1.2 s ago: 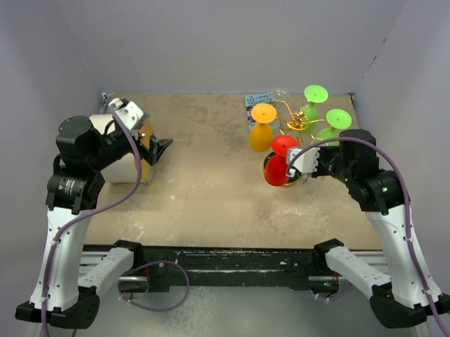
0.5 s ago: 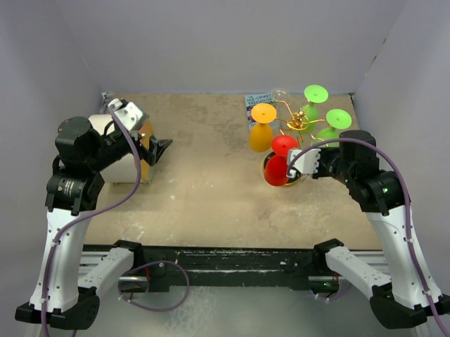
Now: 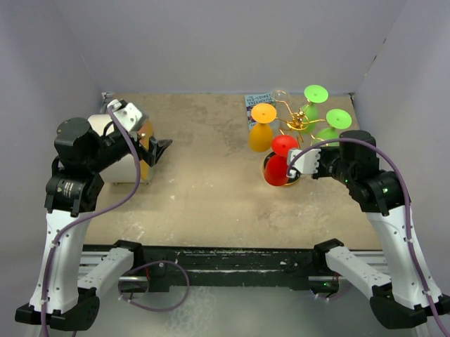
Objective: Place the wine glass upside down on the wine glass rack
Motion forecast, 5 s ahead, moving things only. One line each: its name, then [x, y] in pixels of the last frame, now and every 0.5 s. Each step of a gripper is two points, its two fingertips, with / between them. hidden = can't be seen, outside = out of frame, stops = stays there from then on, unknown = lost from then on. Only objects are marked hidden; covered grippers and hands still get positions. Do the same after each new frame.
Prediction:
robot's left gripper: [148, 116]/[171, 139] [148, 116]/[171, 139] [148, 116]/[171, 139] [138, 113]/[164, 133] [111, 107]/[144, 120] [108, 118]/[141, 129] [113, 124]/[145, 137] [100, 128]/[134, 137] [92, 131]/[128, 139] [90, 133]/[126, 140] [89, 134]/[125, 140]
robot's right gripper: [326, 153]/[327, 147] [326, 157]/[328, 144] [325, 163]/[330, 140] [323, 149]/[346, 124] [333, 123]/[369, 113] [340, 124]/[377, 118] [346, 130]/[385, 124] [349, 134]/[389, 128] [349, 138]/[388, 134] stops

